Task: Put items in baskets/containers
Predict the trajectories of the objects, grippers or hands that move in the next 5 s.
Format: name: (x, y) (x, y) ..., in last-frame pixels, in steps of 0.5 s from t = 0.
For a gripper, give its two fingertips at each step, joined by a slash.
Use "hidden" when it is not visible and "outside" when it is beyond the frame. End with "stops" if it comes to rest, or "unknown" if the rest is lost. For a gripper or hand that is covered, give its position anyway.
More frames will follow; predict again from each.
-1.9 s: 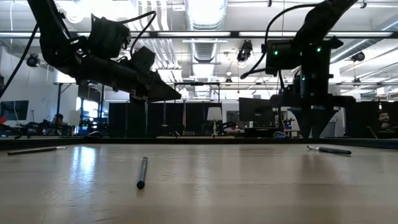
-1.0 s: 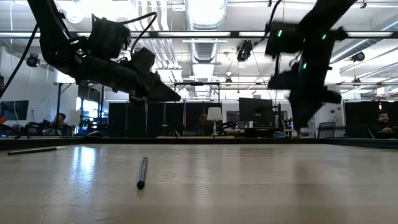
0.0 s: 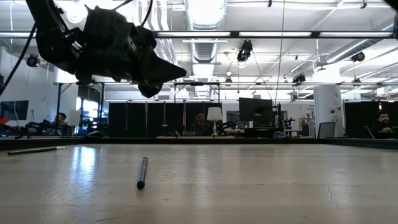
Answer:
robot's left gripper: (183, 74)/(183, 74) (188, 67)/(188, 67) (188, 68)/(188, 68) (188, 68)/(188, 68) (188, 69)/(188, 69) (188, 69)/(188, 69) (188, 69)/(188, 69) (188, 70)/(188, 70) stops

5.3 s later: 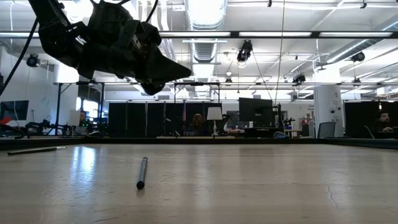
black and silver pen: (37, 150) (37, 150) (37, 150) (37, 150) (37, 150) (37, 150) (37, 150) (37, 150) (34, 150) (48, 144) (114, 109)
robot's left gripper: (187, 73)/(187, 73) (187, 73)/(187, 73) (188, 75)/(188, 75) (188, 75)/(188, 75) (185, 91)/(185, 91) (173, 103)/(173, 103) (90, 119)/(91, 119) (62, 142)/(69, 142) (63, 147)/(68, 147) (84, 139)/(84, 139) (147, 95)/(147, 95)
robot's right gripper: outside outside outside outside (304, 40)/(304, 41) (257, 56)/(257, 56) (262, 62)/(262, 62) stops

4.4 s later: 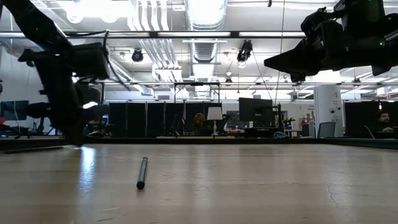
black and silver pen: (39, 149) (105, 113) (164, 83) (192, 69) (206, 55) (213, 52) (230, 42) hidden hidden hidden hidden
robot's left gripper: (76, 143)/(76, 143) (141, 104)/(141, 104) (172, 59)/(172, 59) (198, 36)/(198, 36) (208, 17)/(208, 17) (209, 18)/(209, 18) (201, 28)/(201, 24) (199, 40)/(199, 35) (199, 46)/(199, 41) stops
robot's right gripper: (263, 64)/(263, 64) (263, 65)/(263, 65) (260, 55)/(260, 55) (230, 46)/(230, 50) (213, 28)/(212, 38) (204, 32)/(203, 35) (244, 8)/(243, 9) outside outside outside outside

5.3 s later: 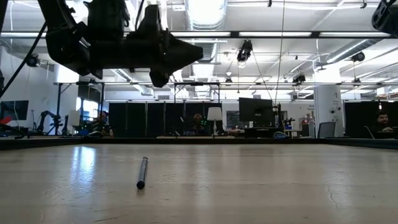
black and silver pen: (142, 173) (142, 173) (142, 173) (142, 173) (142, 173) (142, 173) (142, 173) (160, 163) (222, 141) (261, 106) (265, 62)
robot's left gripper: (200, 54)/(201, 50) (201, 77)/(202, 74) (199, 84)/(199, 84) (189, 113)/(189, 113) (152, 110)/(153, 110) (145, 141)/(159, 138) (138, 155)/(154, 154) (148, 156)/(148, 156) (213, 104)/(213, 104) (260, 72)/(260, 72) (262, 28)/(262, 28)
robot's right gripper: outside (396, 0)/(396, 0) (280, 47)/(280, 47) (269, 73)/(269, 73) (269, 65)/(269, 65) (273, 58)/(273, 58) (278, 73)/(278, 73) (278, 71)/(278, 71) (280, 78)/(280, 78) (289, 88)/(289, 88) (279, 44)/(278, 47)

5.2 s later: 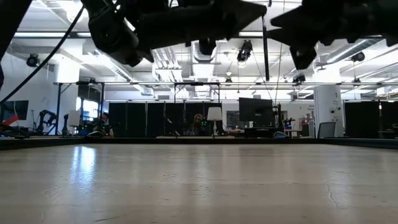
robot's left gripper: (260, 15)/(260, 15) (259, 5)/(259, 5) (230, 10)/(231, 7) (212, 28)/(213, 25) (213, 29)/(213, 26) (212, 30)/(213, 27) (212, 33)/(213, 30) (212, 40)/(213, 37) (213, 43)/(213, 43) (197, 52)/(197, 52) (163, 56)/(163, 56)
robot's right gripper: (272, 27)/(268, 35) (245, 27)/(245, 34) (269, 8)/(269, 8) outside outside outside outside outside outside outside (258, 8)/(258, 8)

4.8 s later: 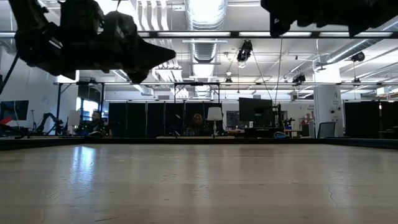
robot's left gripper: (176, 56)/(176, 56) (143, 68)/(143, 67) (133, 71)/(133, 71) (128, 76)/(128, 76) (122, 79)/(122, 79) (114, 77)/(114, 77) (101, 64)/(101, 64) (105, 67)/(105, 67) stops
robot's right gripper: outside (256, 23)/(256, 23) (284, 44)/(284, 44) (307, 48)/(307, 48) (305, 64)/(305, 64) (305, 63)/(305, 63) (305, 63)/(305, 63) (304, 67)/(304, 67) (303, 72)/(303, 72) stops

